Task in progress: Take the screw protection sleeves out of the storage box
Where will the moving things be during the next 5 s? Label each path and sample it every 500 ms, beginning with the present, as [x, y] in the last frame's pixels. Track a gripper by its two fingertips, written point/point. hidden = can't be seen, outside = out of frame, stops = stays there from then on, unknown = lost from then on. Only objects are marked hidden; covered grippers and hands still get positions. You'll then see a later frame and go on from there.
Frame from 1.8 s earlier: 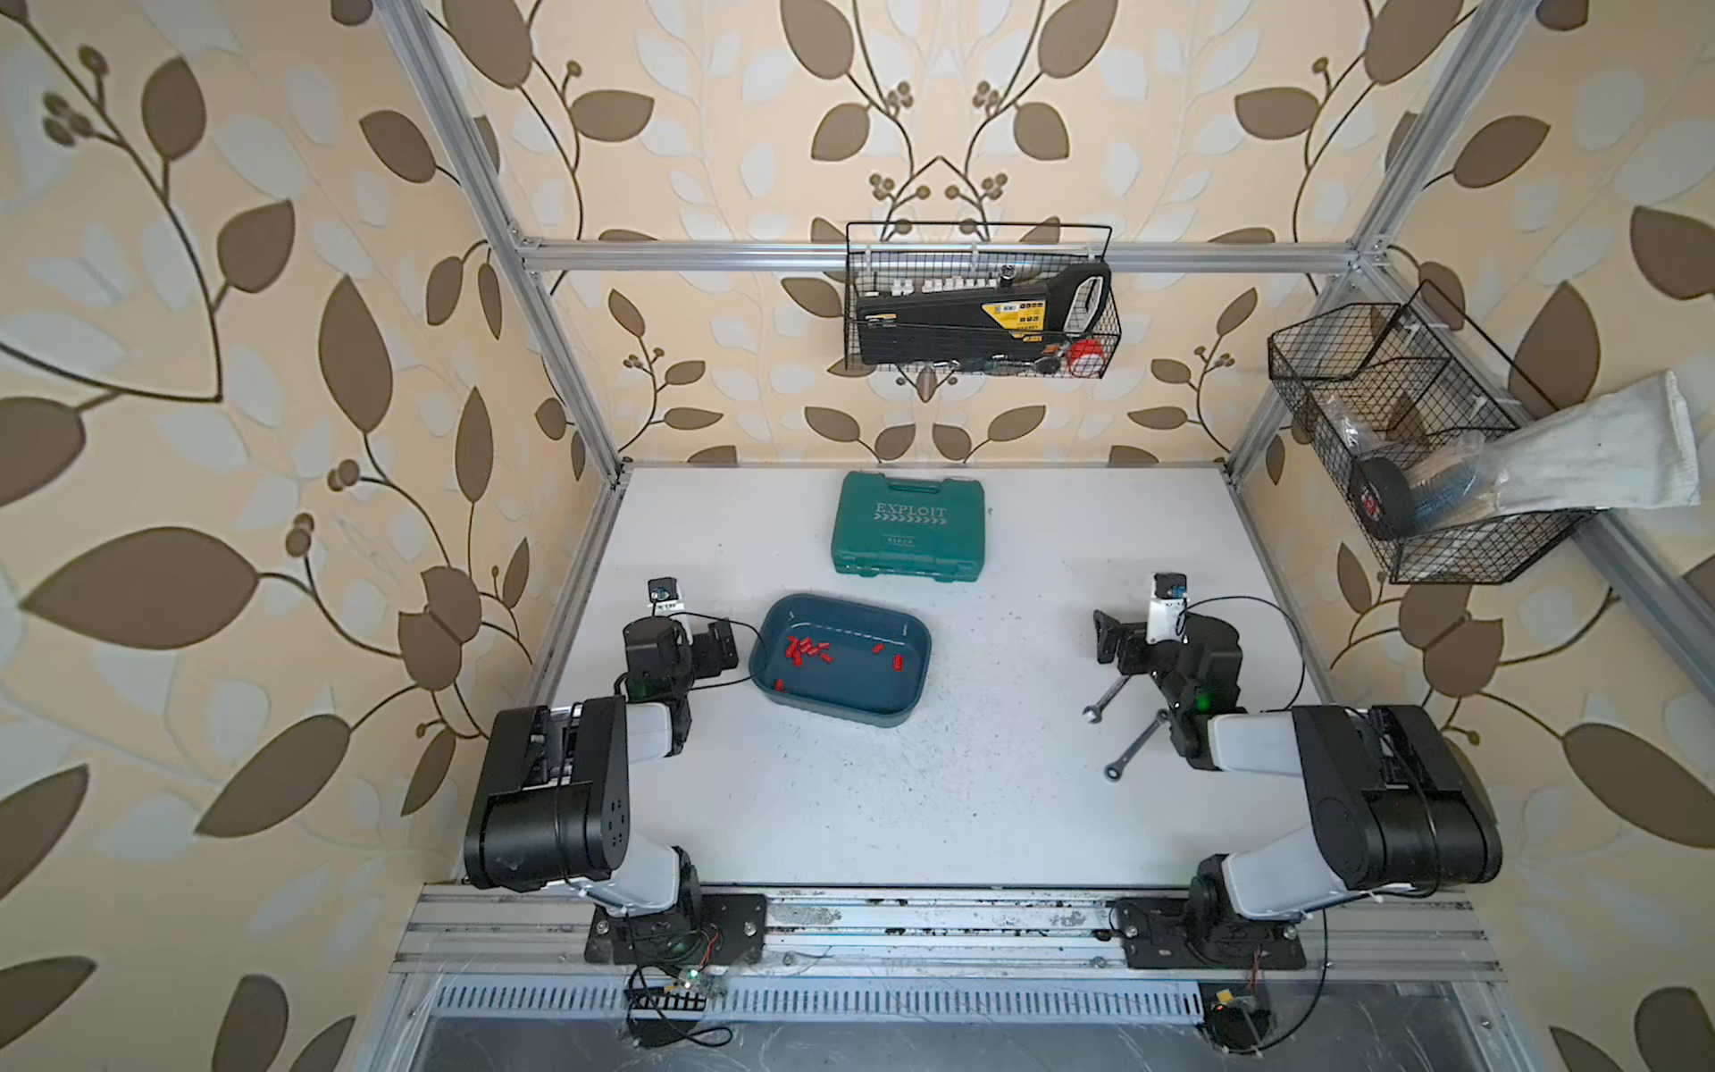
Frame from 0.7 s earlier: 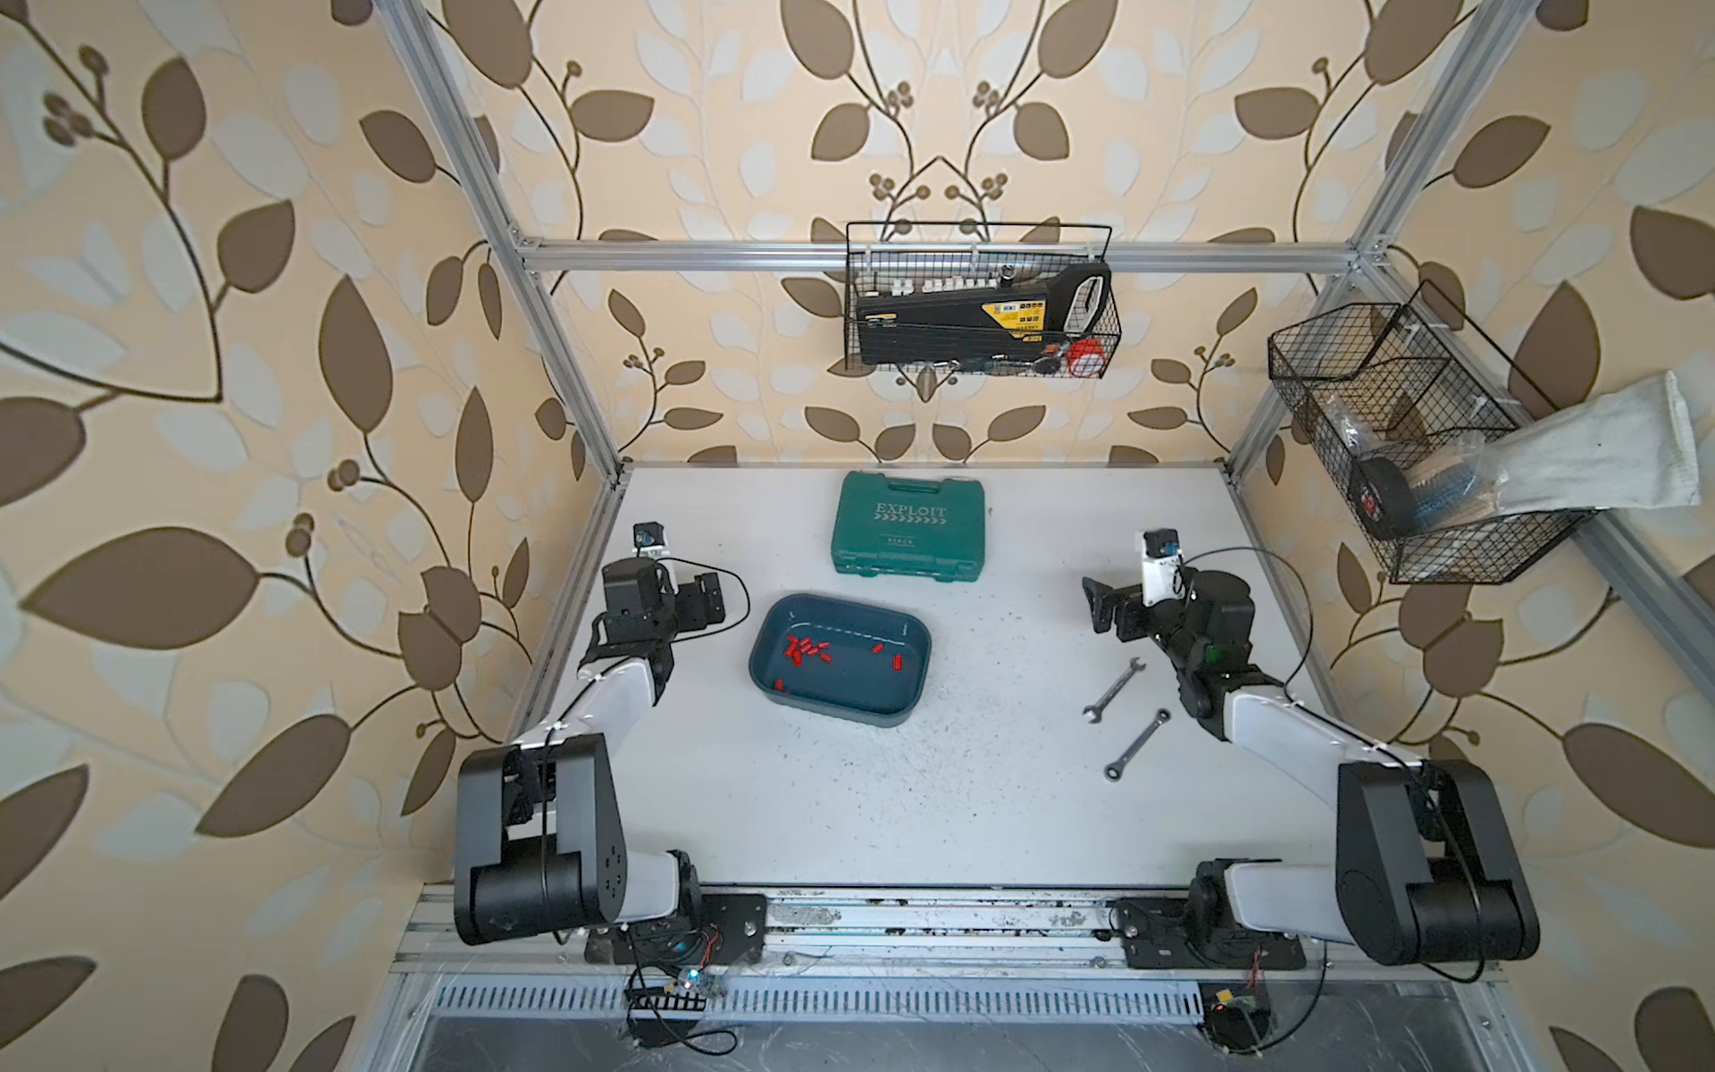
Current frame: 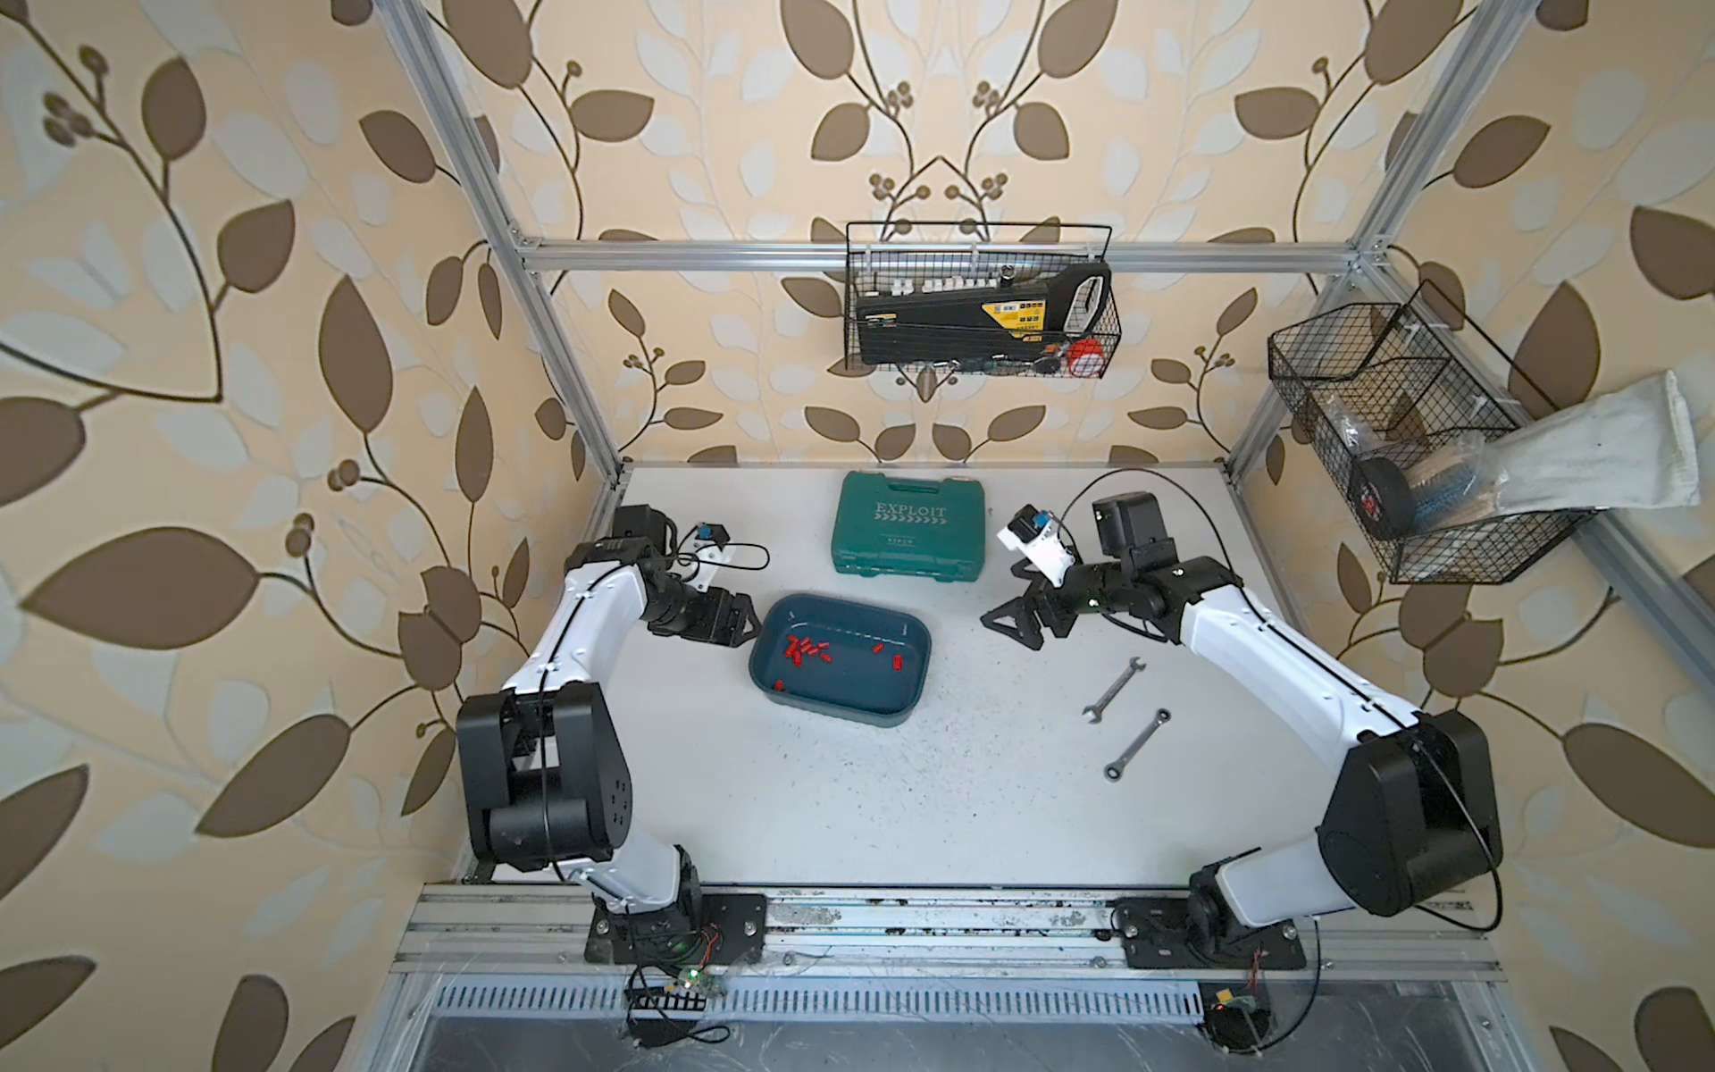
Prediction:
robot's left gripper: [706, 623]/[758, 630] [746, 640]/[775, 643] [745, 632]/[778, 643] [825, 668]/[836, 708] [833, 706]/[835, 732] [843, 705]/[844, 710] [863, 705]/[864, 709] [867, 695]/[868, 698] [860, 711]/[860, 715] [857, 736]/[860, 751] [838, 716]/[849, 753]
robot's right gripper: [985, 618]/[1015, 571] [981, 651]/[1005, 608] [980, 656]/[1003, 613] [990, 649]/[1014, 609] stops

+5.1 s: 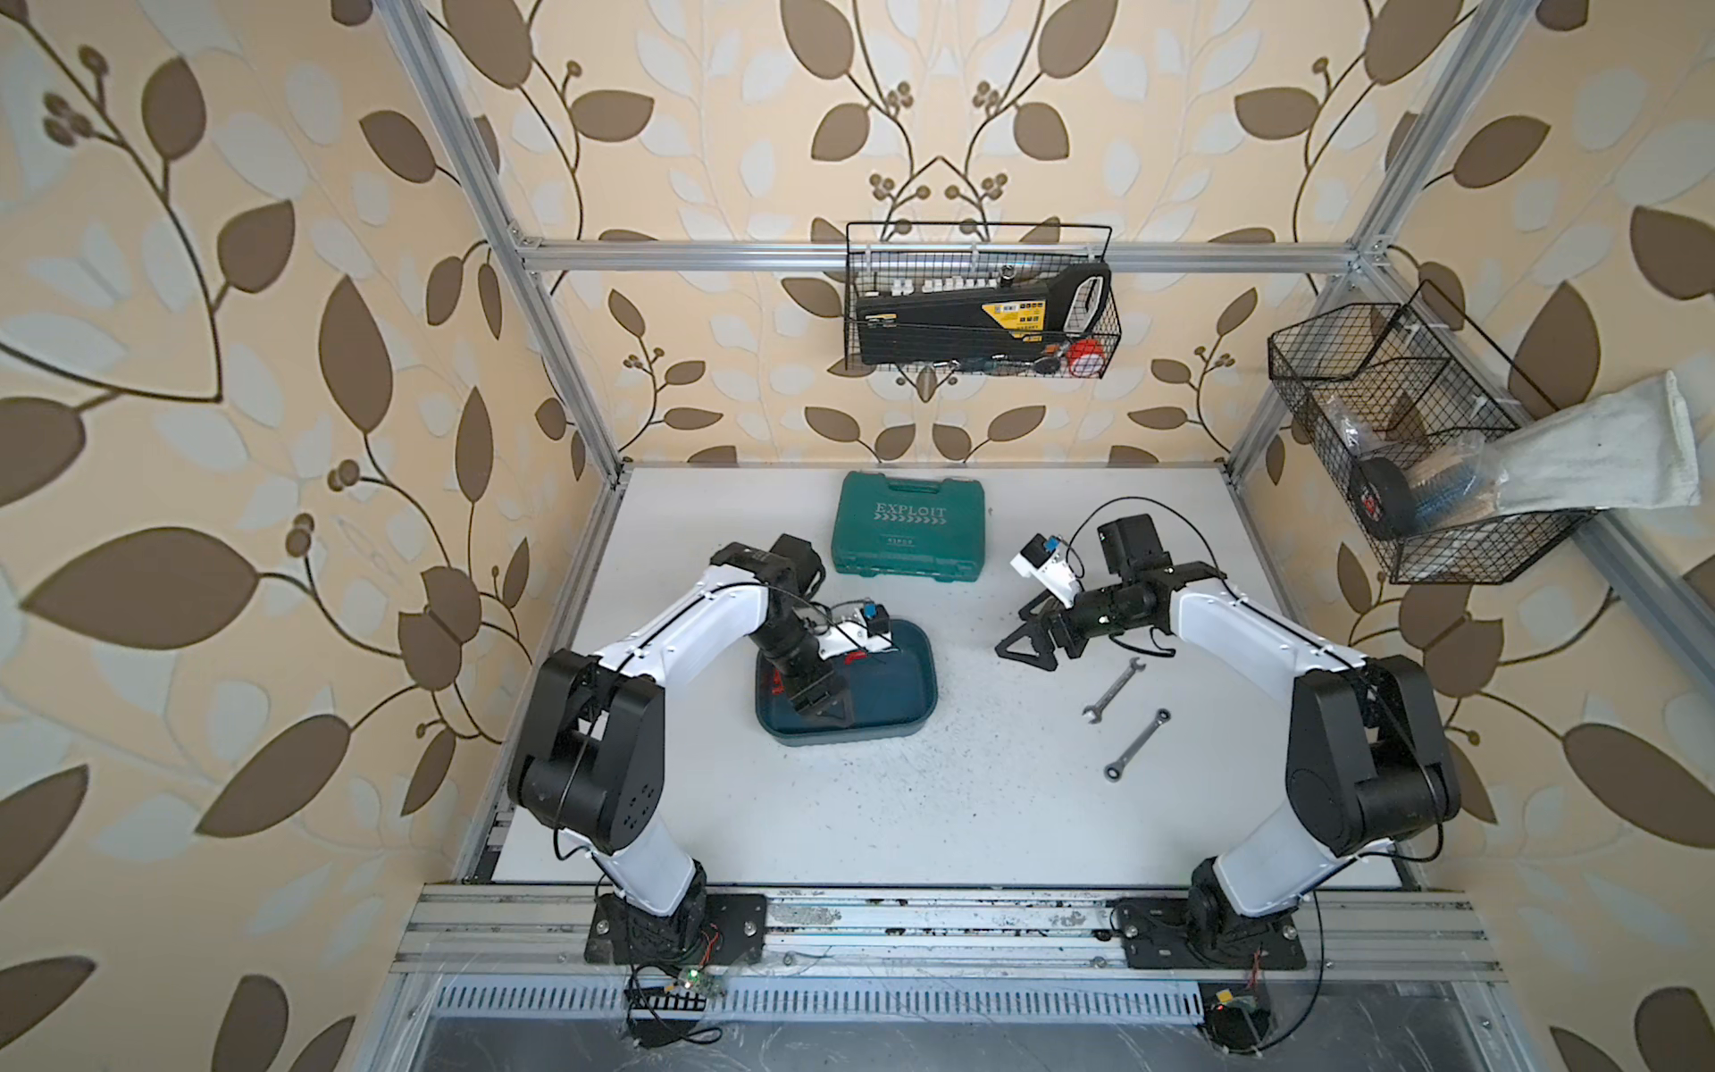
robot's left gripper: [834, 691]/[848, 725] [834, 658]/[845, 680] [837, 662]/[849, 680] [838, 657]/[849, 672] [845, 653]/[849, 658] [841, 657]/[842, 659] [881, 648]/[882, 649] [962, 635]/[962, 637] [975, 657]/[979, 664] [974, 646]/[985, 669] [907, 633]/[921, 665]
robot's right gripper: [998, 650]/[1021, 617] [1001, 649]/[1026, 616] [1002, 648]/[1027, 616] [1003, 648]/[1028, 616] [1004, 647]/[1029, 616] [1004, 647]/[1029, 616] [1012, 642]/[1037, 613] [1076, 595]/[1118, 580] [1096, 593]/[1147, 576] [1101, 596]/[1153, 577] [1067, 601]/[1113, 575]

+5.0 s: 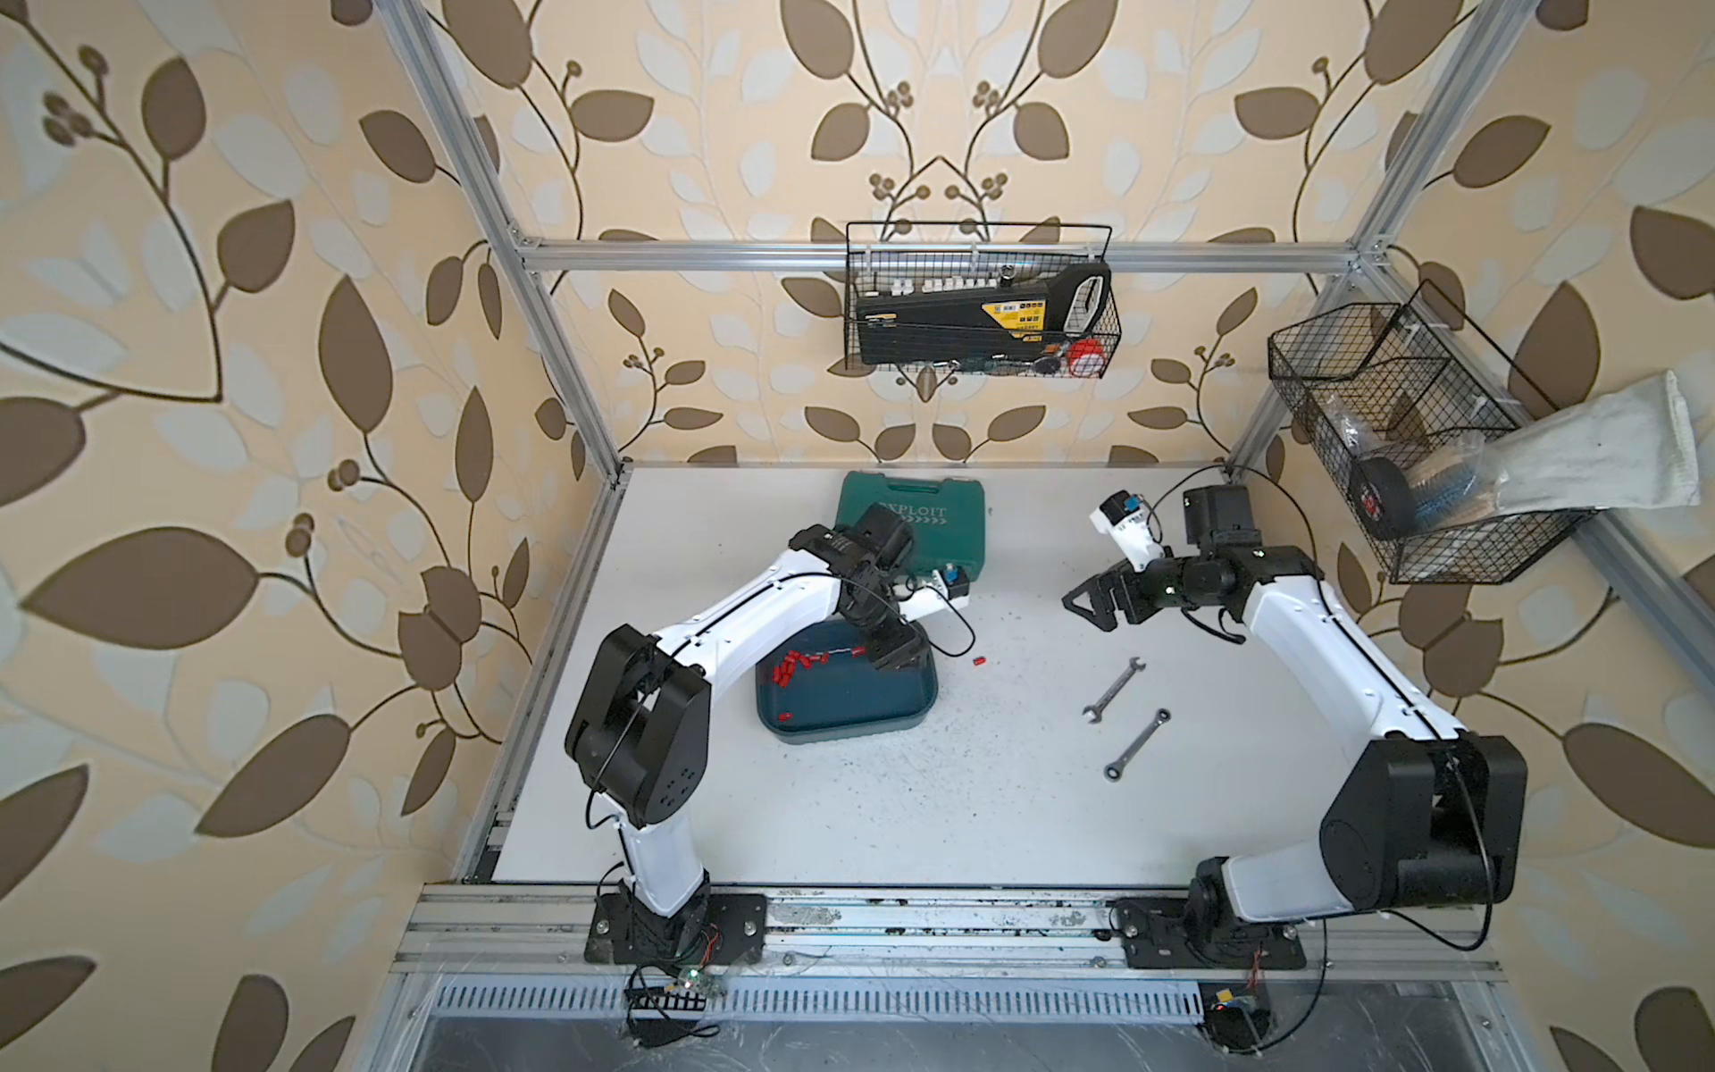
red screw protection sleeve: [857, 651] hidden hidden hidden hidden hidden hidden hidden hidden [962, 641] [962, 641]
robot's left gripper: [907, 633]/[921, 665] [855, 651]/[866, 676] [854, 643]/[862, 662] [855, 648]/[860, 660] [855, 658]/[856, 661] [900, 628]/[901, 630] [948, 635]/[948, 636] [961, 644]/[964, 650] [958, 637]/[966, 655] [941, 622]/[951, 647] [817, 662]/[832, 687]
robot's right gripper: [1067, 601]/[1113, 575] [1043, 621]/[1083, 594] [1049, 615]/[1087, 590] [1050, 615]/[1088, 590] [1050, 615]/[1087, 590] [1054, 612]/[1091, 589] [1071, 603]/[1111, 582] stops

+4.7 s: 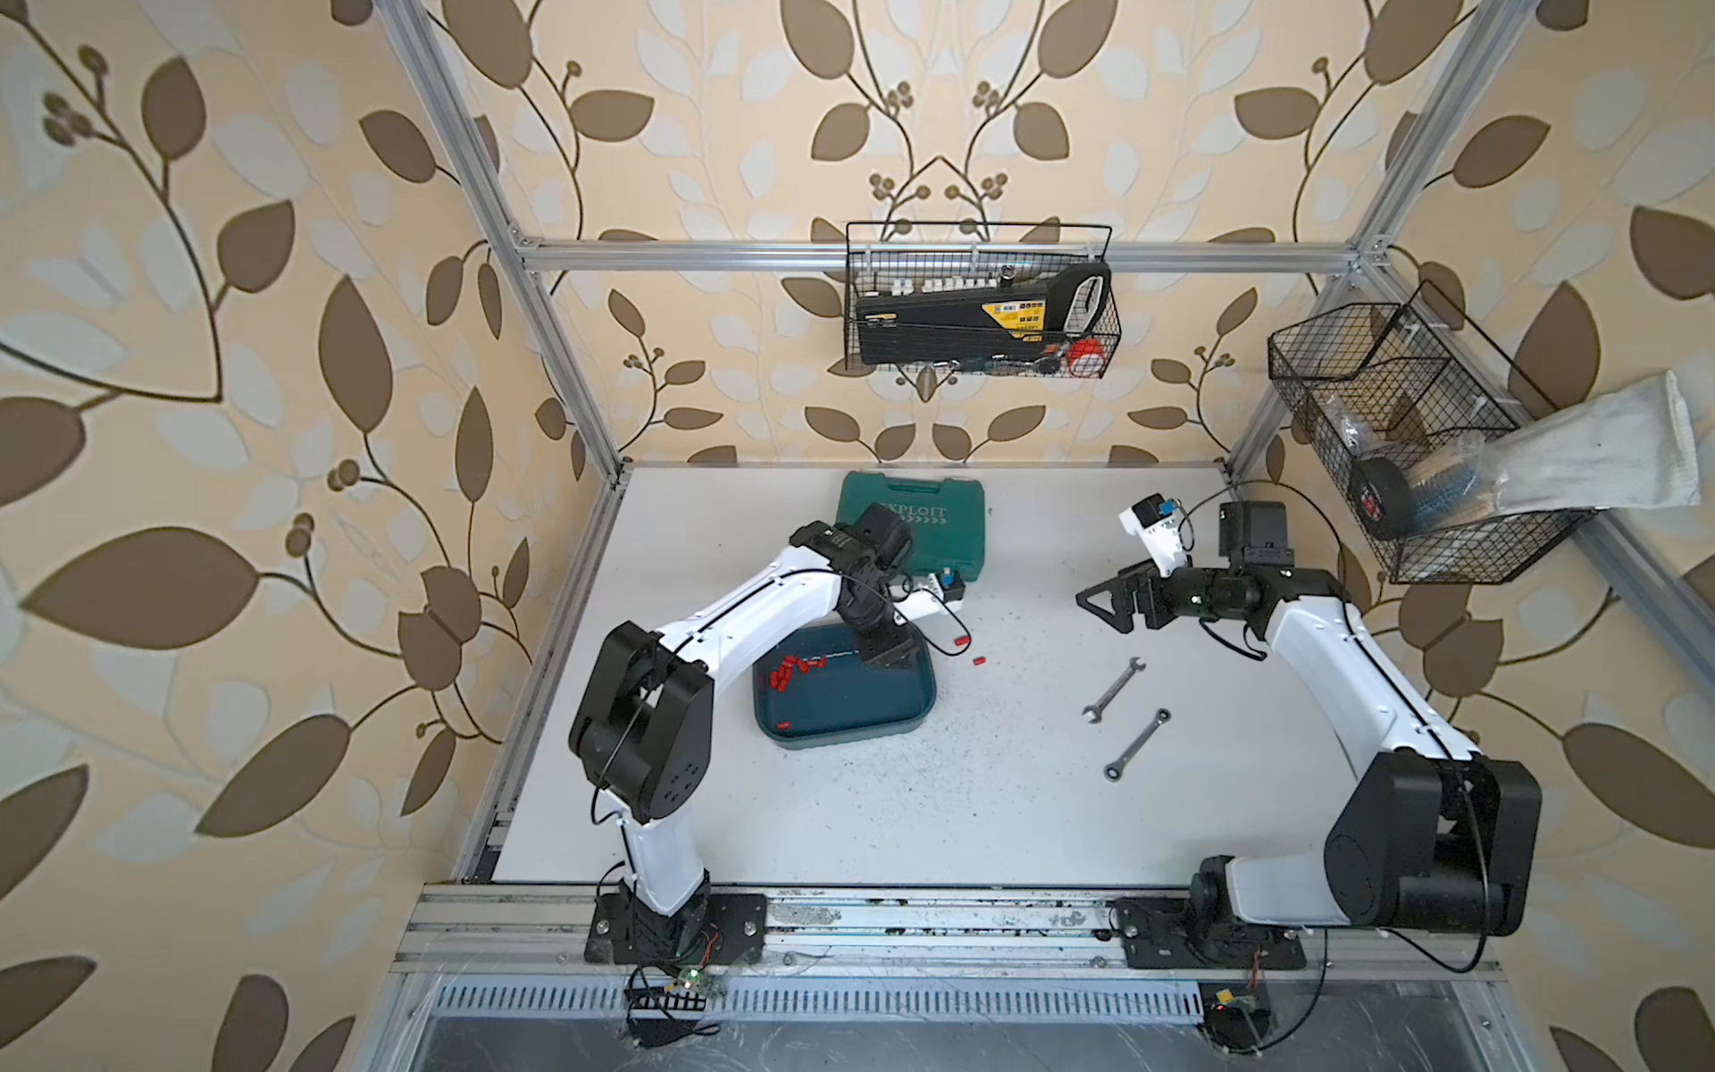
red screw protection sleeve: [817, 659] hidden hidden hidden hidden hidden hidden hidden hidden hidden [967, 654]
robot's left gripper: [897, 634]/[909, 663] [812, 661]/[827, 683] [816, 655]/[828, 671] [820, 654]/[830, 668] [825, 656]/[827, 659] [834, 660]/[835, 661] [886, 627]/[886, 629] [951, 639]/[952, 640] [971, 643]/[972, 644] [966, 644]/[972, 657] [952, 640]/[960, 657]
robot's right gripper: [1079, 598]/[1120, 578] [1074, 599]/[1114, 579] [1073, 601]/[1112, 580] [1073, 601]/[1112, 580] [1073, 601]/[1112, 580] [1073, 601]/[1112, 580] [1062, 608]/[1095, 583] [1034, 644]/[1066, 602] [1053, 650]/[1097, 612] stops

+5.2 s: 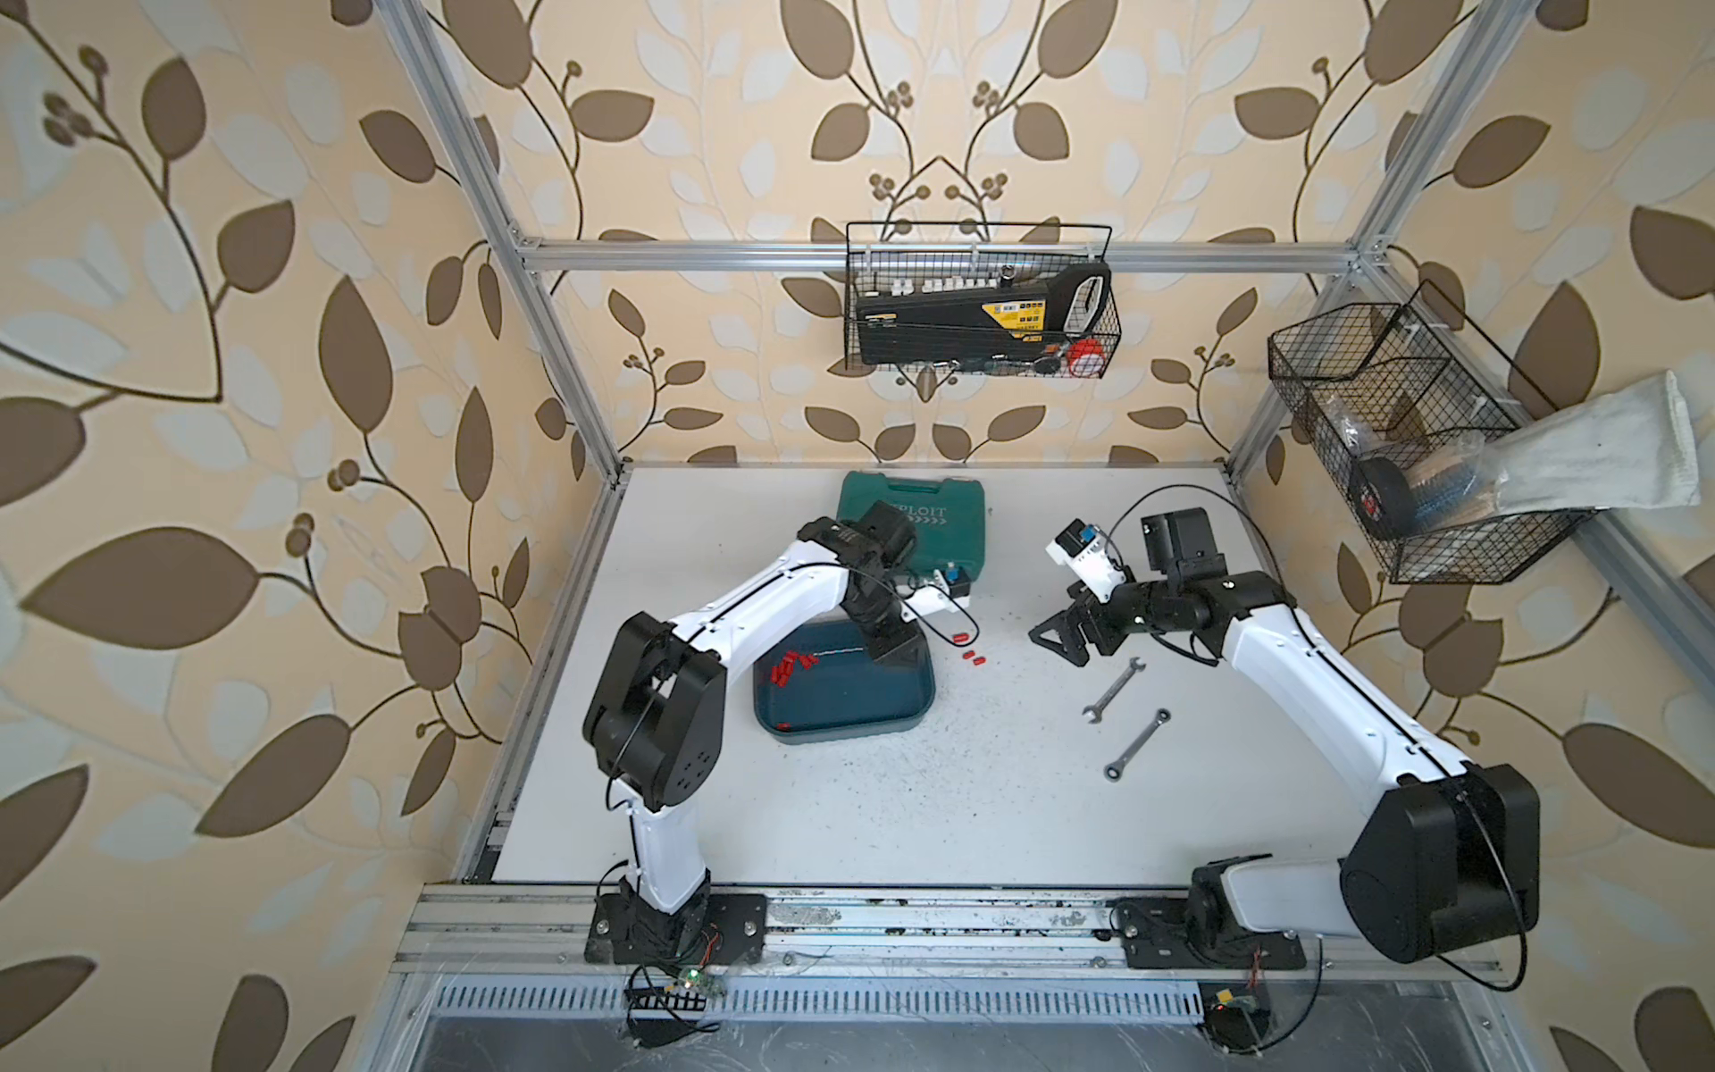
robot's left gripper: [911, 644]/[919, 662] [800, 673]/[809, 693] [807, 657]/[815, 676] [809, 651]/[816, 669] [811, 651]/[815, 663] [818, 663]/[819, 664] [831, 651]/[832, 652] stops

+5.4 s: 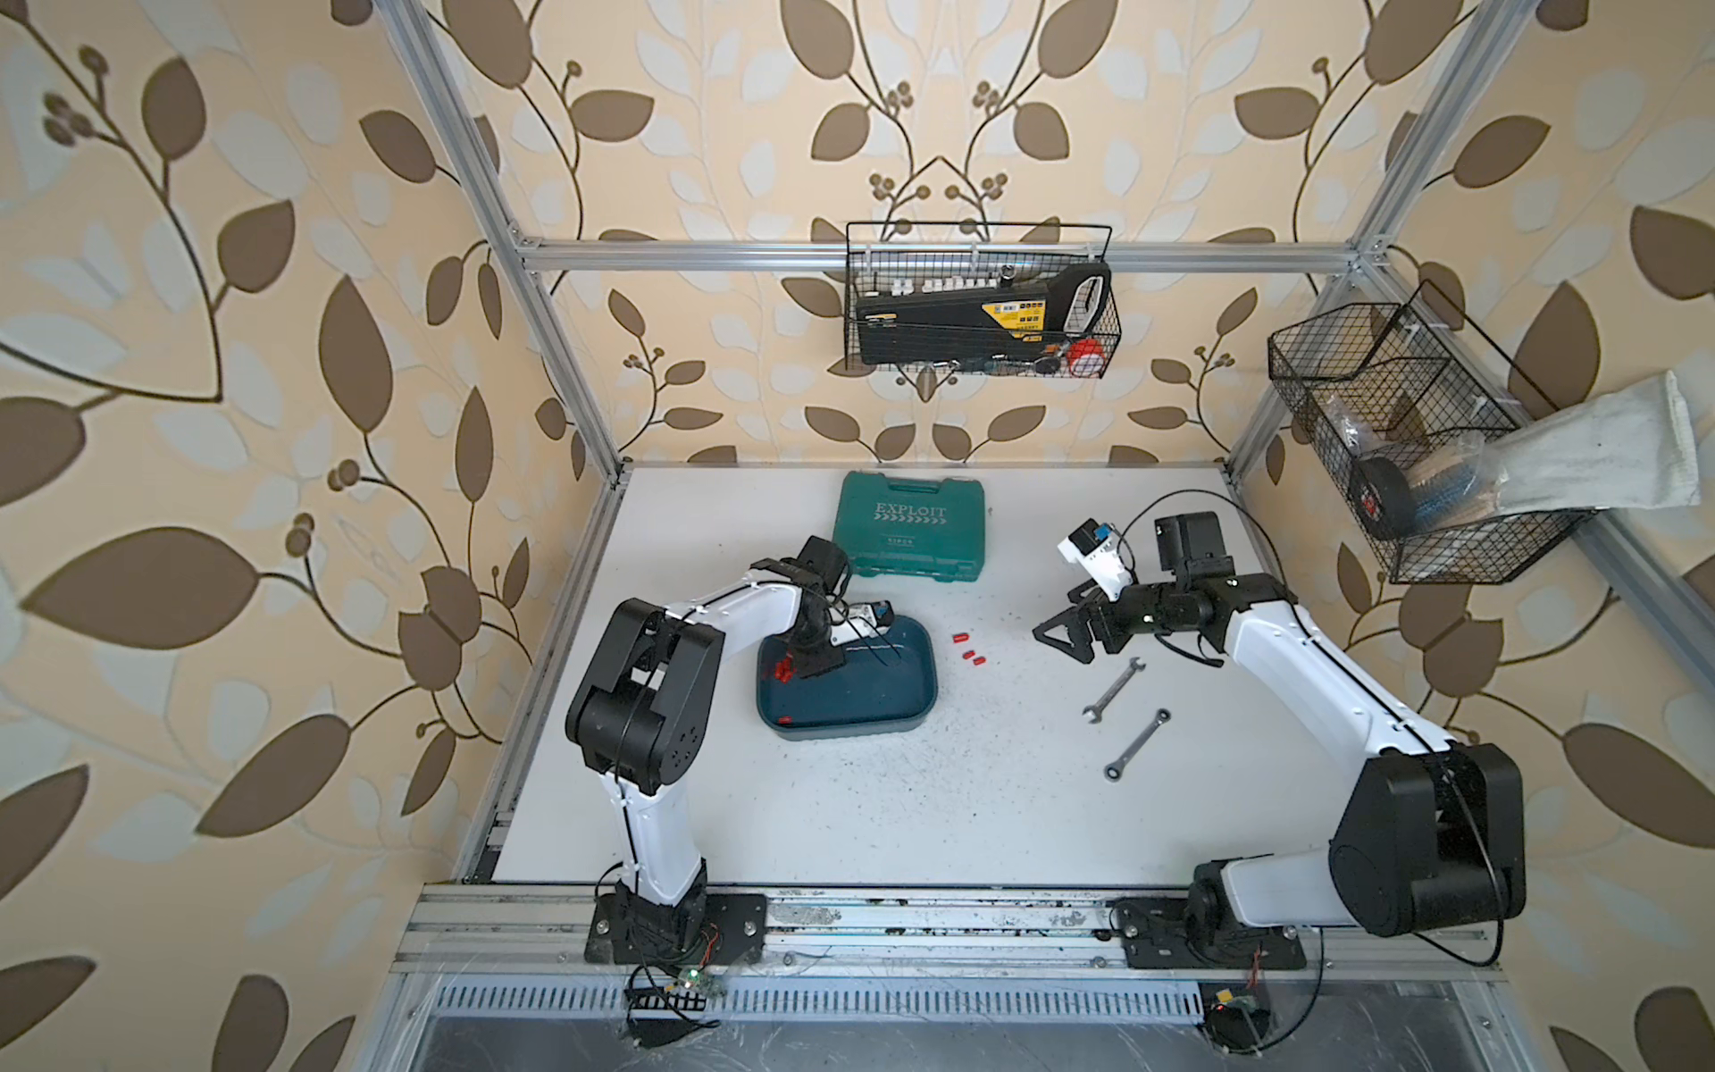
robot's left gripper: [825, 657]/[825, 658] [834, 663]/[835, 664] [930, 605]/[930, 606] [971, 635]/[972, 636] [968, 627]/[974, 637] [938, 623]/[947, 641] [820, 657]/[830, 688] [815, 659]/[818, 684] [812, 653]/[812, 672] stops
robot's right gripper: [1035, 633]/[1070, 599] [1035, 633]/[1070, 599] [1057, 617]/[1096, 587] [1093, 596]/[1142, 576] [1093, 596]/[1142, 577] [1087, 597]/[1132, 577] [1059, 612]/[1095, 582] stops

